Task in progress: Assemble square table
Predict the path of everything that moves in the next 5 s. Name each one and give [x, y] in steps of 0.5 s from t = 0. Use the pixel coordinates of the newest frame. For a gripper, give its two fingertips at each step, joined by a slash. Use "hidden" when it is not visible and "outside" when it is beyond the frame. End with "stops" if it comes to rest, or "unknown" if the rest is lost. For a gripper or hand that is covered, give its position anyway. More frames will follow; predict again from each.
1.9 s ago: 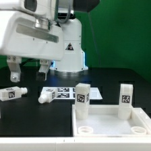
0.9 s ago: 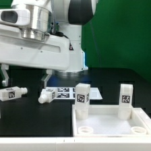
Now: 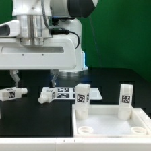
white table leg with tags: [49, 95] [49, 95] [49, 95] [49, 95] [49, 95] [49, 95] [49, 95] [52, 93] [51, 92] [48, 93] [45, 95]
gripper: [22, 87]/[48, 87] [26, 87]/[52, 86] [33, 90]/[55, 89] [33, 91]/[54, 91] [38, 94]/[59, 95] [39, 94]/[59, 95] [42, 96]/[56, 97] [46, 94]/[55, 94] [48, 94]/[57, 91] [47, 96]/[52, 91] [42, 94]/[42, 90]

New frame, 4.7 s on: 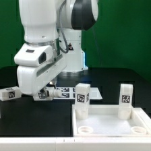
white table leg with tags: [47, 94] [43, 96] [40, 97] [39, 99] [41, 101] [42, 102] stops
gripper: [46, 96]/[50, 91] [45, 95]/[42, 91] [40, 94]/[35, 91] [50, 99]/[41, 96] [51, 101]/[37, 98] [43, 89]/[27, 81] [39, 82]/[33, 74] [30, 85]/[33, 77] [27, 85]/[43, 80] [22, 89]/[46, 86] [28, 93]/[53, 93]

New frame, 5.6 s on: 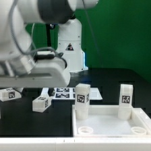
white table leg with tags: [42, 102] [42, 102] [42, 102] [43, 102] [44, 101] [43, 90] [56, 86] [72, 84] [98, 87] [121, 93] [128, 97]
gripper: [26, 95]/[49, 95] [30, 94]/[51, 95] [30, 99]/[51, 100] [36, 102]/[50, 102] [39, 100]/[48, 100] [38, 87]/[49, 86] [37, 81]/[50, 78] [75, 78]/[88, 77] [78, 78]/[92, 77] [115, 84]/[130, 83] [135, 89]/[149, 88]

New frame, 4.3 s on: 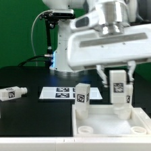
white table leg with tags: [118, 91] [125, 95] [132, 100] [139, 104] [140, 108] [141, 112] [142, 114] stops
gripper: [106, 82]/[120, 81] [123, 85]/[137, 83] [135, 91]/[149, 89] [132, 97]/[145, 96] [132, 102]/[145, 101] [134, 106]/[147, 104] [135, 109]/[148, 107] [129, 107]/outside [131, 109]/outside [135, 108]/outside [135, 109]/[149, 108]

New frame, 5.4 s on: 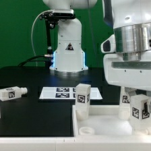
gripper: [138, 108]/[148, 111] [133, 108]/[149, 111] [124, 108]/outside [125, 110]/outside [135, 109]/[149, 109] [138, 107]/[146, 111] [138, 108]/outside [128, 109]/outside [125, 112]/outside [132, 112]/[147, 113] [134, 109]/[138, 114]

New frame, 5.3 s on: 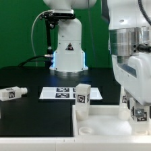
gripper: [133, 109]/[138, 114] [127, 107]/outside [125, 112]/outside [133, 112]/[149, 113] [136, 111]/[143, 115] [136, 111]/[143, 115] [135, 110]/outside [128, 113]/outside [135, 113]/outside [133, 113]/[146, 115] [133, 113]/[146, 115]

